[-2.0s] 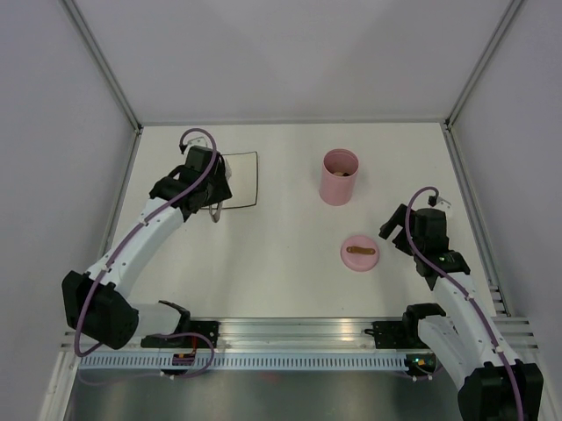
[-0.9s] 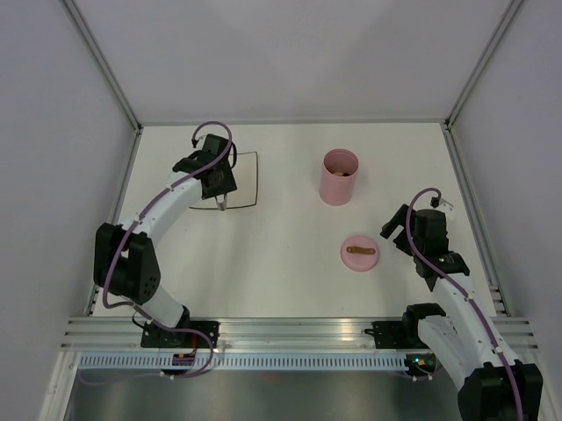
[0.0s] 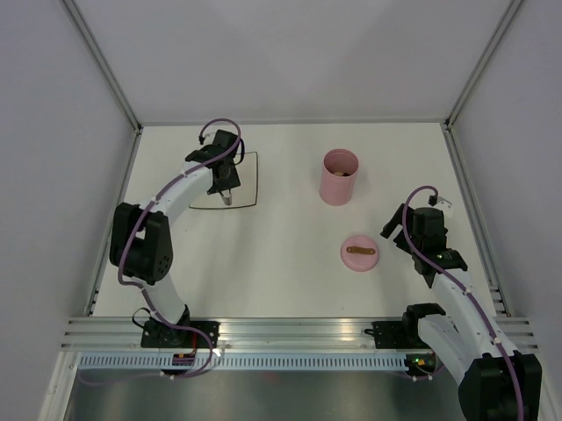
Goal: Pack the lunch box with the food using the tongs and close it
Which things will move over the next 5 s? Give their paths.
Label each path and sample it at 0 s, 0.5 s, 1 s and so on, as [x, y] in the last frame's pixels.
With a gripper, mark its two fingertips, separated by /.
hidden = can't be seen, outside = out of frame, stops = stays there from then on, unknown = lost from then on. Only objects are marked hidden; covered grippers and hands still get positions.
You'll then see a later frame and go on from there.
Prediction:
metal tongs: [227, 182] [226, 181] [281, 142] [316, 156] [327, 175] [326, 174] [311, 160] [235, 157] [203, 170] [205, 177] [209, 178]
pale food piece: hidden hidden [306, 109] [336, 137] [344, 162] [342, 163] [340, 172] stops
robot's left gripper: [216, 190]/[230, 186] [219, 189]/[229, 186] [263, 141]/[275, 141] [309, 157]/[320, 160] [319, 176]/[329, 180] [317, 175]/[329, 180] [311, 169]/[326, 175] [232, 140]/[249, 140] [194, 181]/[209, 179] [198, 184]/[213, 182] [204, 186]/[218, 183]
robot's right gripper: [386, 227]/[411, 241] [386, 227]/[412, 241] [389, 232]/[413, 250] [396, 229]/[420, 249] [398, 229]/[422, 249] [398, 231]/[422, 250] [398, 231]/[422, 250] [394, 231]/[418, 250] [389, 231]/[413, 249] stops

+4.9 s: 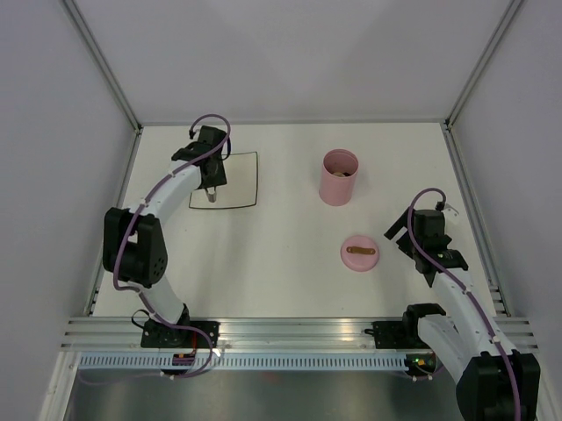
metal tongs: [208, 178] [211, 176] [212, 175] [214, 165] [284, 152] [314, 168] [320, 175] [312, 167] [273, 161] [216, 200] [218, 203]
square sushi roll piece: hidden hidden hidden hidden [317, 123] [333, 148] [338, 159] [337, 165] stops
robot's left gripper: [202, 186]/[217, 183] [205, 184]/[218, 180] [208, 182]/[219, 178] [210, 172]/[221, 170] [284, 150]/[296, 152] [309, 169]/[320, 173] [312, 176]/[323, 180] [308, 174]/[324, 179] [264, 160]/[283, 163] [205, 209]/[219, 207] [208, 209]/[221, 207]
robot's right gripper: [390, 230]/[414, 249] [390, 231]/[413, 249] [389, 232]/[413, 250] [390, 231]/[413, 250] [395, 231]/[416, 252] [397, 236]/[418, 258] [397, 237]/[418, 259] [397, 237]/[419, 259] [397, 237]/[418, 259] [392, 238]/[413, 258] [392, 236]/[413, 257]

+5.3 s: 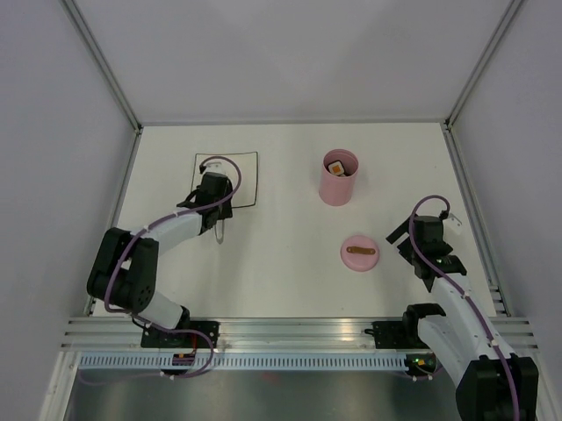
metal tongs: [220, 205] [223, 187] stops
pink lid with brown strap: [360, 253] [360, 253] [360, 253] [360, 253] [360, 253] [360, 253] [360, 253] [359, 253] [358, 252] [351, 214] [347, 167]
robot's left gripper: [213, 210]/[226, 208] [218, 183]/[231, 182] [213, 185]/[237, 184] [213, 149]/[241, 149] [239, 199]/[264, 202] [257, 208]/[282, 214] [264, 215]/[289, 222] [259, 219]/[284, 226] [257, 219]/[282, 227] [261, 217]/[286, 224] [256, 216]/[281, 223]
robot's right gripper: [393, 236]/[415, 256] [395, 235]/[417, 256] [396, 235]/[418, 255] [369, 222]/[393, 231] [355, 236]/[380, 243] [355, 238]/[375, 255] [358, 235]/[370, 259] [353, 237]/[362, 261] [360, 250]/[361, 251] [356, 221]/[356, 221] [355, 153]/[355, 153]

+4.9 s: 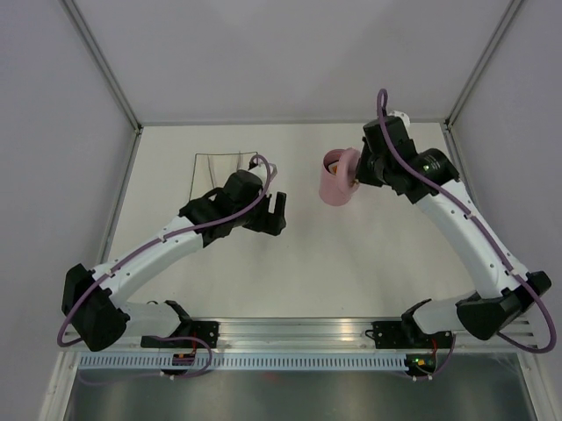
pink cylindrical lunch box: [339, 177] [339, 177] [339, 177] [338, 177] [335, 174] [333, 173] [333, 173] [329, 170] [322, 167] [320, 163] [318, 163]
pink lid with brown strap: [348, 170] [344, 160] [345, 162] [344, 163] [337, 159] [334, 158] [334, 155] [330, 155] [323, 153] [322, 148] [320, 147]
robot's left gripper: [259, 216]/[284, 224] [253, 216]/[279, 223] [255, 214]/[281, 221] [256, 214]/[282, 222] [257, 215]/[283, 222] [258, 215]/[284, 222] [259, 214]/[285, 221] [263, 213]/[289, 221] [269, 186]/[294, 190] [280, 147]/[303, 146] [284, 148]/[306, 147]
robot's right gripper: [360, 173]/[360, 173] [353, 157]/[353, 157] [356, 155]/[356, 155] [349, 161]/[349, 161] [340, 157]/[340, 157] [339, 156]/[339, 156] [338, 152]/[338, 152] [332, 153]/[332, 153] [322, 152]/[322, 152] [326, 143]/[326, 143] [324, 146]/[324, 146]

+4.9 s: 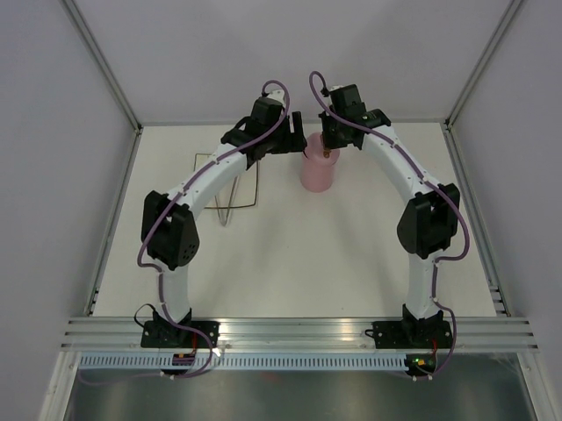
robot's left gripper: [284, 146]/[306, 144] [286, 148]/[308, 147] [286, 148]/[305, 147] [287, 148]/[305, 147] [288, 148]/[305, 147] [289, 148]/[306, 147] [288, 152]/[302, 152] [296, 121]/[305, 122] [293, 130]/[300, 131] [298, 148]/[300, 148] [298, 149]/[300, 150]
robot's right gripper: [326, 145]/[326, 145] [319, 141]/[319, 141] [316, 143]/[316, 143] [308, 138]/[324, 137] [337, 113]/[337, 113] [323, 142]/[323, 142] [334, 150]/[334, 150] [344, 125]/[354, 126] [330, 138]/[341, 139] [328, 145]/[333, 145] [329, 137]/[331, 137]

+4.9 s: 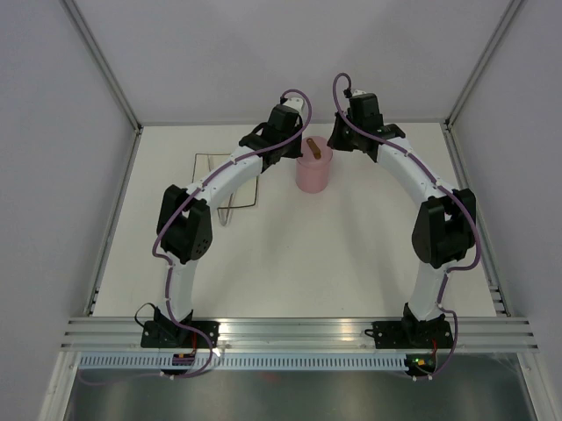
robot's left gripper: [298, 149]/[300, 150] [298, 150]/[300, 150] [296, 153]/[298, 153] [287, 126]/[300, 128] [307, 127]/[320, 131] [310, 141]/[321, 145] [310, 155]/[318, 157] [290, 236]/[296, 239] [276, 202]/[298, 207] [239, 194]/[265, 194] [225, 180]/[254, 177]
robot's right gripper: [330, 143]/[331, 143] [329, 139]/[331, 139] [326, 179]/[327, 179] [344, 168]/[346, 169] [377, 143]/[383, 145] [382, 164]/[388, 166] [380, 179]/[385, 181] [376, 182]/[380, 184] [336, 128]/[340, 129] [322, 150]/[323, 150] [319, 131]/[344, 133]

